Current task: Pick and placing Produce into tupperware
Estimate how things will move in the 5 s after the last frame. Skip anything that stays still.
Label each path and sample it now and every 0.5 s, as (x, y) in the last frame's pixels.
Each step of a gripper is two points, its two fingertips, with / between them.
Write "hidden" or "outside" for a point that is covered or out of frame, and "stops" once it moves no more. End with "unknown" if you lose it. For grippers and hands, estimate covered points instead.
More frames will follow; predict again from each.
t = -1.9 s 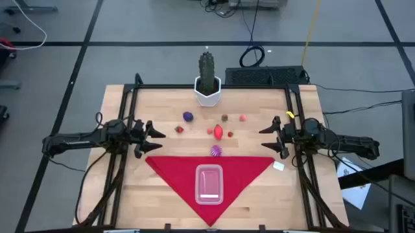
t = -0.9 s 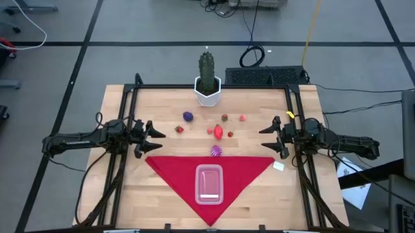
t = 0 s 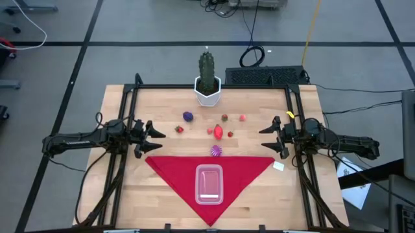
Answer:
robot's left gripper: (166, 138)/(163, 147) (166, 138)/(163, 147) (166, 136)/(163, 145) (166, 133)/(163, 141) (154, 123)/(154, 133) (158, 125)/(162, 133) (170, 118)/(174, 128) (176, 116)/(178, 127) (183, 112)/(183, 123) (184, 109)/(183, 120) (182, 105)/(184, 116)
robot's right gripper: (260, 145)/(258, 135) (260, 145)/(258, 135) (262, 143)/(260, 132) (266, 138)/(264, 126) (253, 122)/(256, 111) (252, 121)/(256, 110) (254, 123)/(257, 112) (253, 122)/(256, 111) (250, 120)/(253, 110) stops

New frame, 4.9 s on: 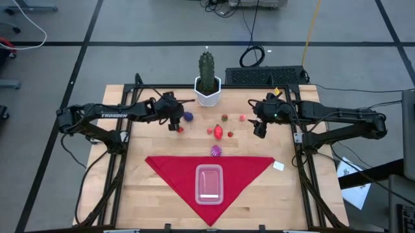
robot's left gripper: (182, 105)/(183, 115) (184, 112)/(182, 122) (184, 114)/(181, 124) (188, 115)/(184, 124) (189, 113)/(185, 122) (189, 112)/(184, 120) (188, 112)/(183, 120) (189, 112)/(184, 120) (188, 111)/(185, 120) (188, 107)/(189, 116) (188, 109)/(190, 118)

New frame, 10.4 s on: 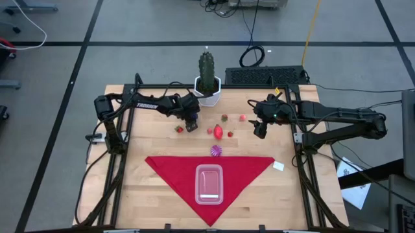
blue bumpy berry: (193, 116) (193, 117) (193, 118) (192, 128) (194, 144) hidden hidden hidden hidden hidden hidden
robot's left gripper: (193, 115)/(195, 121) (193, 116)/(196, 123) (192, 116)/(195, 124) (193, 122)/(196, 131) (195, 147)/(196, 158) (200, 164)/(201, 176) (208, 174)/(209, 186) (210, 175)/(212, 187) stops

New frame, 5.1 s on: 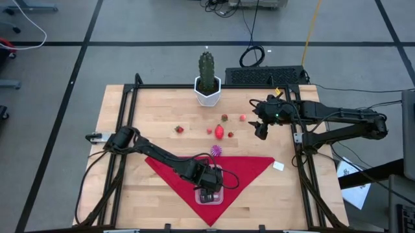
robot's left gripper: (211, 177)/(212, 188) (204, 171)/(205, 184) (180, 133)/(186, 143) (179, 127)/(183, 137) (180, 123)/(183, 133) (174, 122)/(176, 131) (176, 121)/(179, 130) (177, 122)/(180, 132) stops

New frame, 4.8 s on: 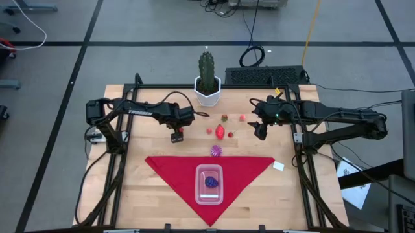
robot's left gripper: (177, 121)/(179, 134) (179, 120)/(180, 133) (181, 122)/(182, 134) (181, 122)/(182, 135) (179, 124)/(181, 136) (180, 124)/(181, 136) (179, 124)/(181, 136) (178, 124)/(180, 135) (179, 126)/(180, 132) (178, 128)/(179, 133) (177, 131)/(179, 137)

